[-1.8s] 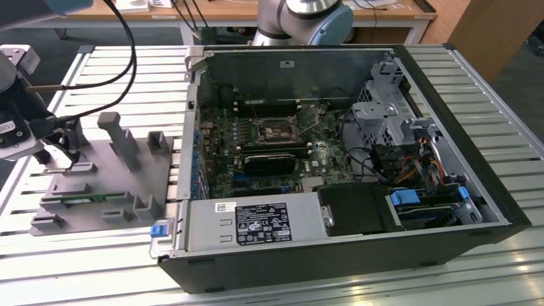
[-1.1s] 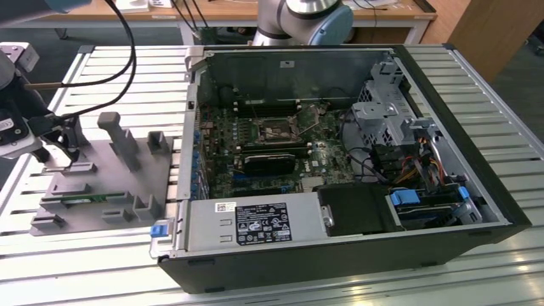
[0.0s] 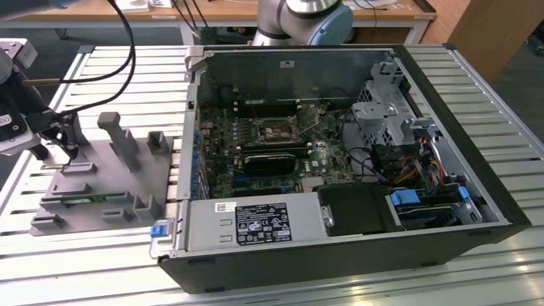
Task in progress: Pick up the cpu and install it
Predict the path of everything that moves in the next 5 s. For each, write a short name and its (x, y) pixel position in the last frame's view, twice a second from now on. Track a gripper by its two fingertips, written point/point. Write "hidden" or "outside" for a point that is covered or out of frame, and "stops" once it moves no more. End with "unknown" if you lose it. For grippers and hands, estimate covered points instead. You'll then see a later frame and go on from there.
silver square CPU: (54, 156) (51, 151) (46, 145) (41, 139) (34, 132) (27, 124) (19, 114) (11, 104) (4, 93) hidden hidden
gripper: (75, 159)/(48, 160) (72, 154)/(45, 155) (67, 148)/(39, 148) (63, 141)/(34, 142) (57, 134)/(28, 135) (52, 128)/(22, 128) (45, 119)/(14, 119) (37, 109)/(5, 109) (28, 97)/outside (20, 86)/outside (13, 76)/outside

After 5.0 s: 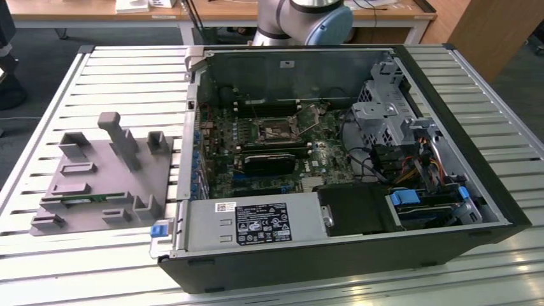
silver square CPU: hidden (0, 70) (6, 69) (16, 68) (27, 68) (34, 68) (41, 68) (47, 67) (54, 67) (65, 67) (78, 66)
gripper: (13, 76)/outside (14, 74)/outside (28, 73)/outside (40, 73)/(4, 72) (52, 72)/(16, 72) (61, 72)/(26, 72) (67, 72)/(32, 71) (71, 72)/(36, 71) (77, 71)/(42, 71) (88, 71)/(54, 71) (100, 71)/(66, 70)

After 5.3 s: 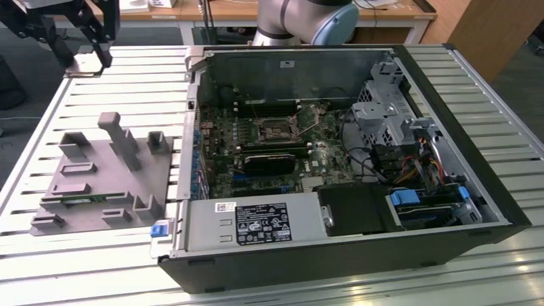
silver square CPU: (85, 65) (95, 65) (106, 65) (116, 64) (125, 63) (133, 63) (141, 63) (148, 62) (156, 62) (164, 62) (171, 61)
gripper: (107, 70)/(73, 70) (117, 70)/(84, 69) (127, 69)/(94, 69) (137, 69)/(104, 68) (145, 69)/(113, 68) (153, 68)/(121, 68) (161, 68)/(129, 67) (168, 67)/(136, 67) (176, 67)/(144, 66) (183, 66)/(152, 66) (190, 66)/(159, 65)

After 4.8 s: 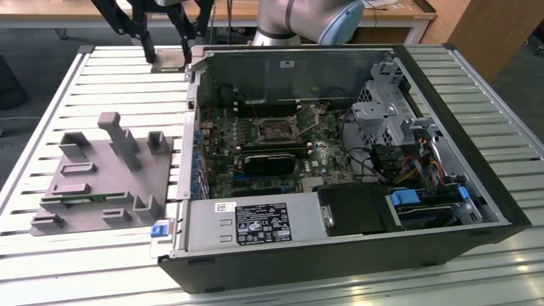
silver square CPU: (168, 61) (176, 61) (183, 60) (190, 59) (196, 59) (203, 58) (209, 58) (215, 57) (222, 56) (230, 56) (237, 55)
gripper: (187, 66)/(156, 65) (194, 66)/(163, 65) (201, 65)/(170, 65) (208, 65)/(177, 64) (215, 64)/(184, 64) (221, 64)/(191, 63) (227, 63)/(196, 62) (232, 63)/(202, 62) (238, 62)/(208, 61) (245, 61)/(216, 60) (252, 60)/(223, 59)

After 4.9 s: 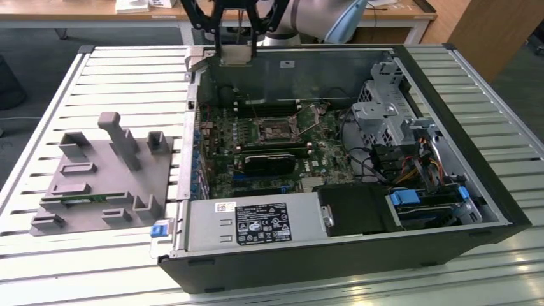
silver square CPU: (235, 55) (241, 54) (246, 54) (252, 53) (256, 52) (264, 51) (269, 49) (271, 47) (272, 44) stops
gripper: (251, 60)/(222, 60) (256, 59)/(227, 59) (261, 58)/(232, 58) (266, 58)/(237, 57) (270, 57)/(242, 56) (277, 56)/(249, 55) (283, 55)/(256, 54) (285, 52)/(257, 52) (284, 49)/(258, 48) stops

